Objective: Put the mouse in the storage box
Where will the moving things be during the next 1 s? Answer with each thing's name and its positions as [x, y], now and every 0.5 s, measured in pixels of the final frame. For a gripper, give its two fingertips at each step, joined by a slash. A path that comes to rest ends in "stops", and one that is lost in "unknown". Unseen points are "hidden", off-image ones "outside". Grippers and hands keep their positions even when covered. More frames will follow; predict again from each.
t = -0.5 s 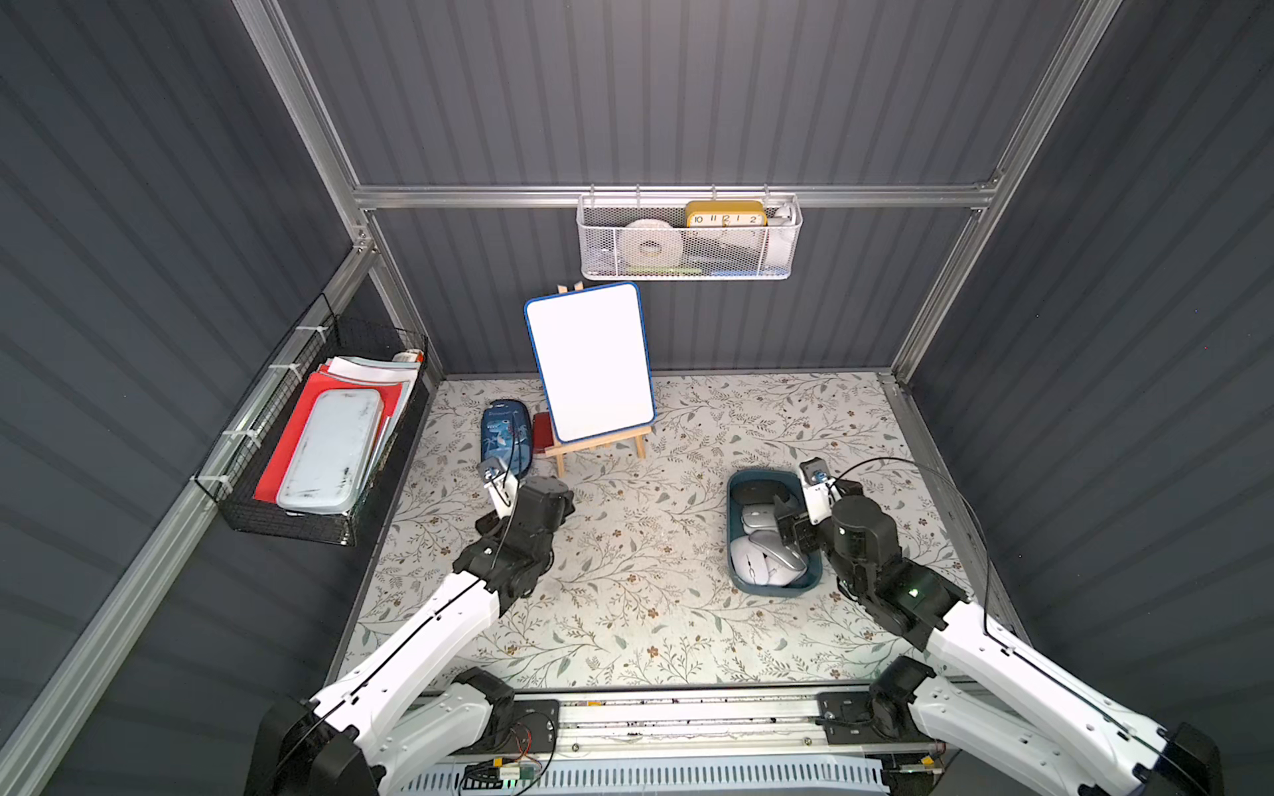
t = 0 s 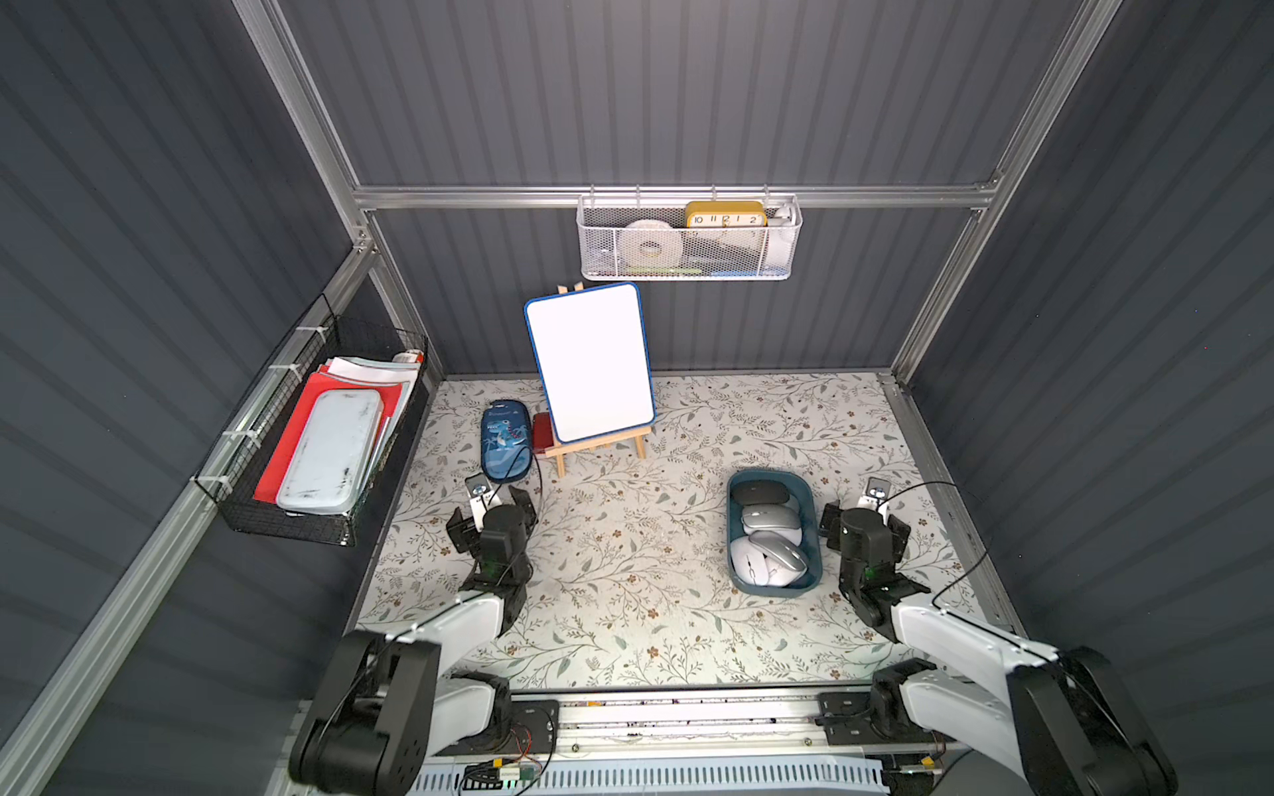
robot's left gripper: [460, 509]/[510, 489] [474, 469]/[523, 461] [462, 461]/[508, 452]
robot's right gripper: [839, 502]/[888, 513] [837, 478]/[885, 490] [836, 460]/[883, 468]

